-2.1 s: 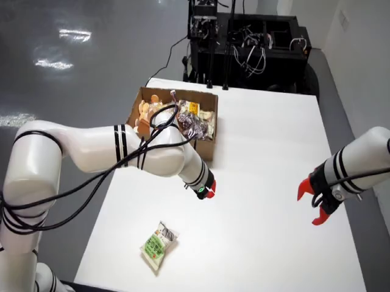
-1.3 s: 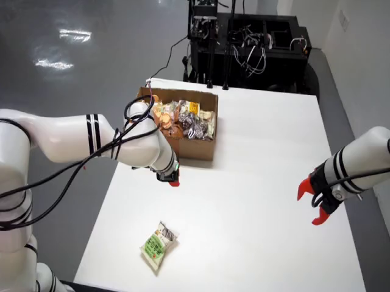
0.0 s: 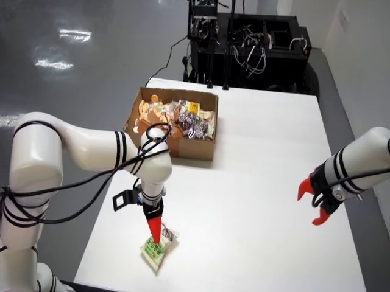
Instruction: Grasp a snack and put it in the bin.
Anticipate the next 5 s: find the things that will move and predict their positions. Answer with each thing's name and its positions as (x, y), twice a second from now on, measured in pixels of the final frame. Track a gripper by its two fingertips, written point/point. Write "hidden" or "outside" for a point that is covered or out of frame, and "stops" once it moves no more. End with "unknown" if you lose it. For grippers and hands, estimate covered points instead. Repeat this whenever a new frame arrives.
green and white snack packet: (159, 245) (159, 245) (159, 245) (159, 245) (159, 246) (159, 245) (160, 237) (163, 231) (163, 215) (161, 193) (172, 157)
left gripper: (157, 243)/(154, 228) (161, 247)/(156, 232) (164, 249)/(156, 233) (166, 250)/(157, 233) (168, 251)/(160, 235) (168, 251)/(161, 238) (166, 244)/(163, 237) (167, 239)/(166, 234) (167, 223)/(165, 217) (164, 199)/(163, 194) (176, 161)/(174, 157)

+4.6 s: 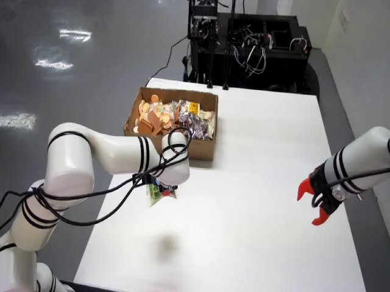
green and white snack packet: (160, 190) (174, 152) (186, 129) (191, 116) (194, 123) (197, 130) stops
left gripper: (164, 196)/(163, 191) (177, 156)/(175, 151) (187, 131)/(186, 126) (192, 118)/(189, 113) (190, 119)/(186, 108) (189, 123)/(186, 110) (199, 133)/(196, 120) (210, 143)/(208, 131) (223, 156)/(222, 146) (230, 184)/(231, 176) (229, 203)/(231, 196)

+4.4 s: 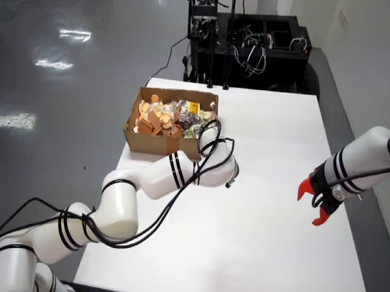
left gripper: (230, 180)/(231, 172) (229, 199)/(231, 192) (228, 218)/(230, 213) (226, 223)/(229, 218) (221, 206)/(224, 201) (218, 196)/(221, 191) (220, 200)/(222, 195) (222, 205)/(224, 200) (220, 199)/(222, 195) (219, 199)/(222, 194) (221, 202)/(223, 198)

